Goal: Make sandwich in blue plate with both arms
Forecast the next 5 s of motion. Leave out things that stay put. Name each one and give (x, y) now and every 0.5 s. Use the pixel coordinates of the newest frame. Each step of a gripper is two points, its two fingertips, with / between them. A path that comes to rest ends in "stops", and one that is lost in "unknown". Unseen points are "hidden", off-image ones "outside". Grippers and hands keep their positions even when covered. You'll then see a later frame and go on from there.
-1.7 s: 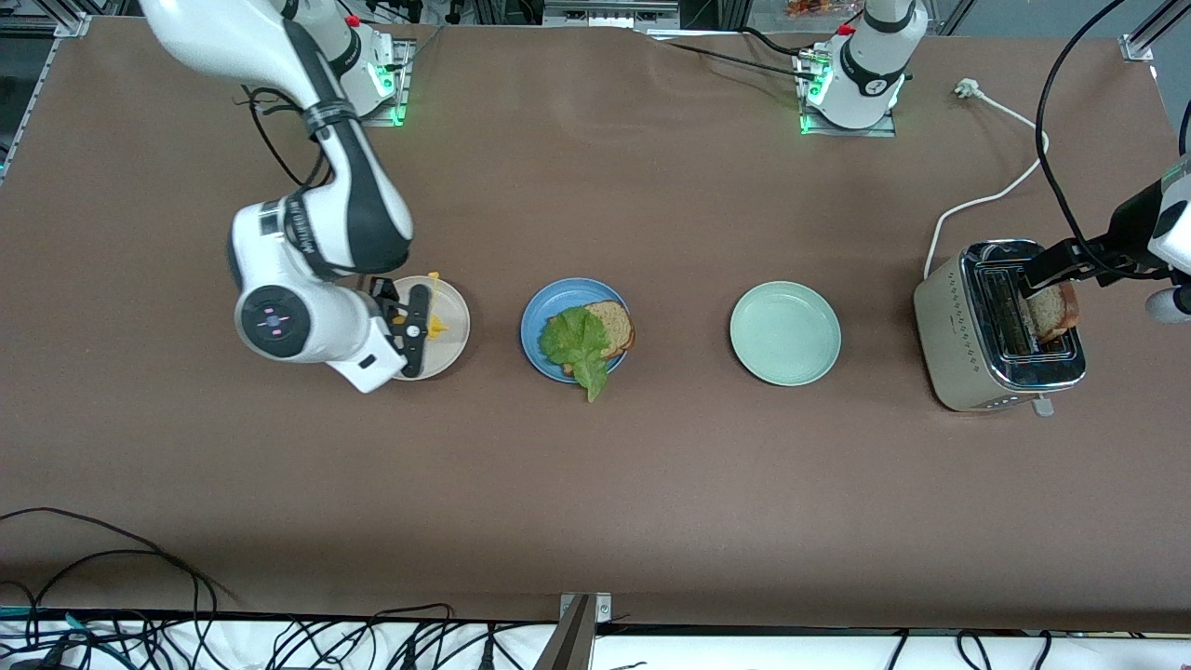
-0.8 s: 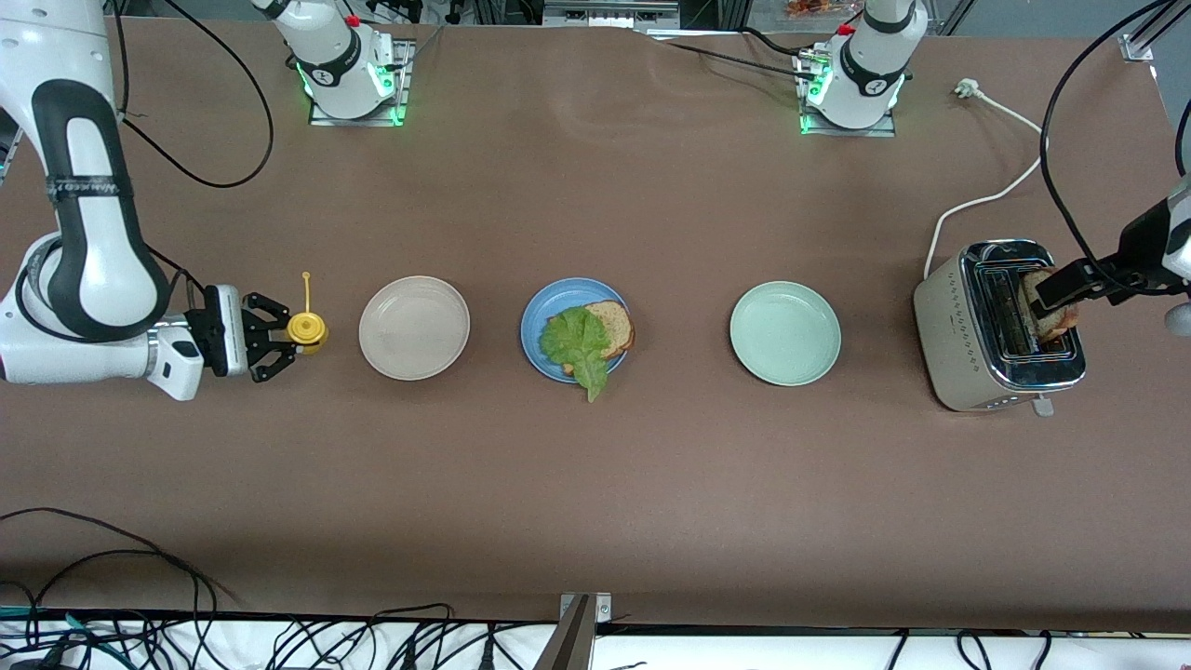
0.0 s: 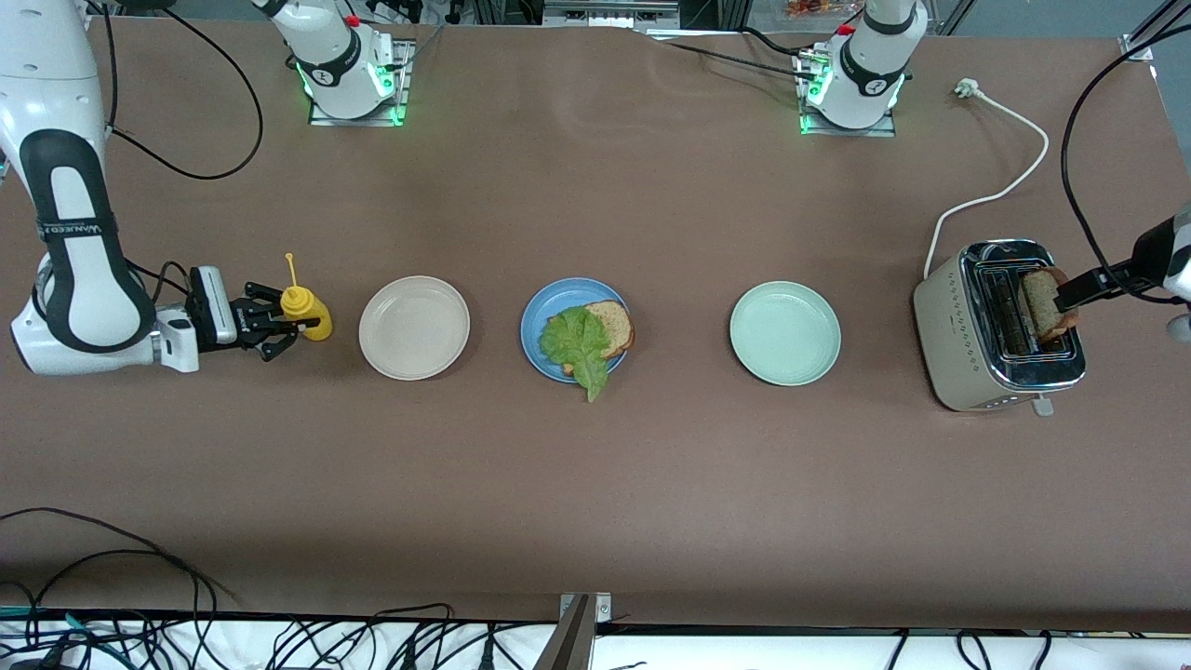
slice of toasted bread: (1048, 305) (1048, 305) (1048, 305) (1048, 305) (1048, 304) (1058, 294) (1040, 291) (972, 305) (845, 318) (711, 325) (628, 315)
robot's left gripper: (1062, 304)/(1128, 288) (1058, 316)/(1120, 303) (1031, 313)/(1088, 301) (1025, 312)/(1081, 301) (1039, 302)/(1057, 300) (1064, 289)/(1071, 288) (1105, 250)/(1112, 249) (1004, 274)/(1011, 274) (859, 314)/(864, 315) (722, 315)/(728, 316) (640, 306)/(645, 306)
robot's right gripper: (317, 320)/(313, 308) (319, 315)/(314, 302) (311, 315)/(305, 296) (284, 331)/(273, 287) (205, 331)/(202, 279) (161, 336)/(171, 279) (182, 349)/(215, 302) (176, 325)/(235, 307) (116, 251)/(184, 250) (82, 223)/(151, 225) (79, 223)/(150, 226)

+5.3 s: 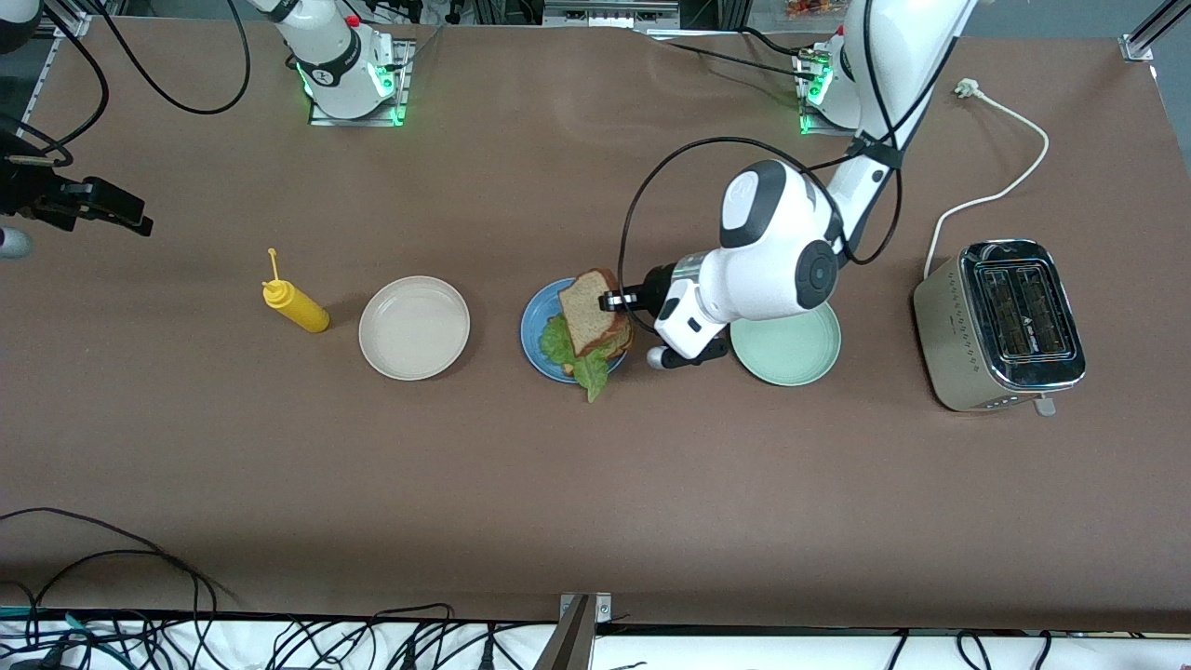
slice of toasted bread: (592, 311) (549, 311) (548, 319) (566, 332) (588, 345) stops
robot's left gripper: (599, 301)/(604, 300) (557, 301)/(562, 300) (554, 310)/(559, 309) (570, 322)/(575, 322) (604, 341)/(626, 339) (598, 341)/(640, 337) (631, 351)/(673, 345) (769, 361)/(811, 350) (886, 332)/(942, 327) (985, 291)/(1057, 294) (1026, 253)/(1107, 256)

